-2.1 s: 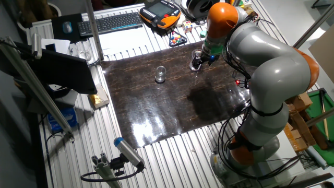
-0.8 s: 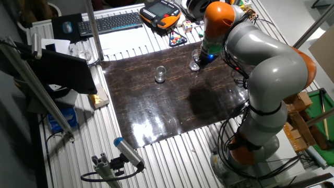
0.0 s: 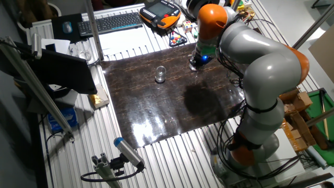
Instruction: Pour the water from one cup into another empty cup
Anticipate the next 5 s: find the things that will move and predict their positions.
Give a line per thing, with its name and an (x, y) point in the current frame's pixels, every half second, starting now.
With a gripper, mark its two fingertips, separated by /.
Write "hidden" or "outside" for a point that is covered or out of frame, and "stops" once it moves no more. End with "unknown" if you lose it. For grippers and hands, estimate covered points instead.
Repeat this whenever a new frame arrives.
gripper: (197, 68)/(197, 68) (195, 68)/(195, 68) (194, 68)/(194, 68) (192, 68)/(192, 68) (191, 69)/(191, 69) (189, 69)/(189, 69) (188, 70)/(188, 70) (185, 72)/(185, 72) stops

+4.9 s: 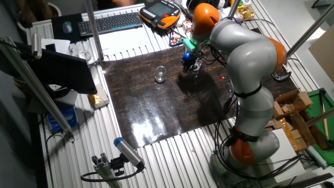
gripper: (183, 71)/(183, 71) (183, 71)/(183, 71) (180, 72)/(180, 72) (178, 72)/(178, 72) (176, 71)/(176, 71) (174, 69)/(176, 72) (171, 66)/(177, 75) (170, 66)/(175, 77) (167, 68)/(173, 78) stops

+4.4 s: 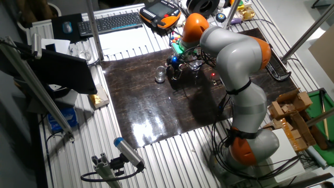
gripper: (166, 68)/(172, 78) (166, 68)/(172, 78) (165, 68)/(171, 78) (163, 68)/(169, 77) (161, 68)/(167, 78) (160, 69)/(166, 79) (159, 70)/(165, 80) stops

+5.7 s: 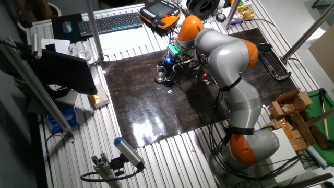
small clear glass cup: (161, 74) (161, 74) (160, 74) (161, 74) (161, 74) (163, 72) (168, 68) (172, 65) (175, 64) (177, 63) (177, 63)
gripper: (157, 71)/(164, 80) (157, 71)/(163, 80) (157, 73)/(162, 80) (157, 73)/(162, 81) (158, 72)/(163, 80) (160, 70)/(165, 78) (165, 65)/(171, 73) (170, 63)/(176, 71) (171, 63)/(177, 71) stops

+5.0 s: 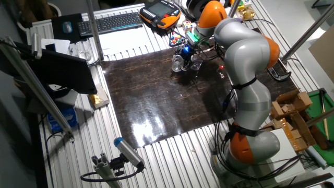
small clear glass cup: (177, 63) (179, 62) (181, 61) (185, 60) (190, 58) (190, 58) (189, 58) (192, 57) (195, 54) (199, 52) (202, 51)
gripper: (174, 62)/(179, 70) (174, 62)/(179, 70) (178, 59)/(184, 67) (184, 58)/(190, 66) (187, 57)/(192, 66) (186, 57)/(191, 65) (186, 57)/(191, 66) (188, 55)/(193, 64) (193, 52)/(197, 61) (196, 50)/(200, 59) (200, 49)/(204, 58)

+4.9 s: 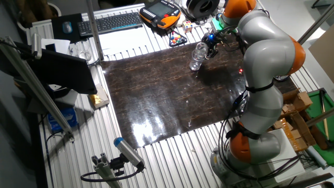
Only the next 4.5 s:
small clear glass cup: (201, 51) (204, 50) (205, 50) (206, 50) (208, 49) stops
gripper: (200, 49)/(203, 58) (202, 49)/(206, 58) (203, 49)/(206, 58) (203, 49)/(206, 58) (207, 47)/(210, 56) (211, 46)/(214, 55) stops

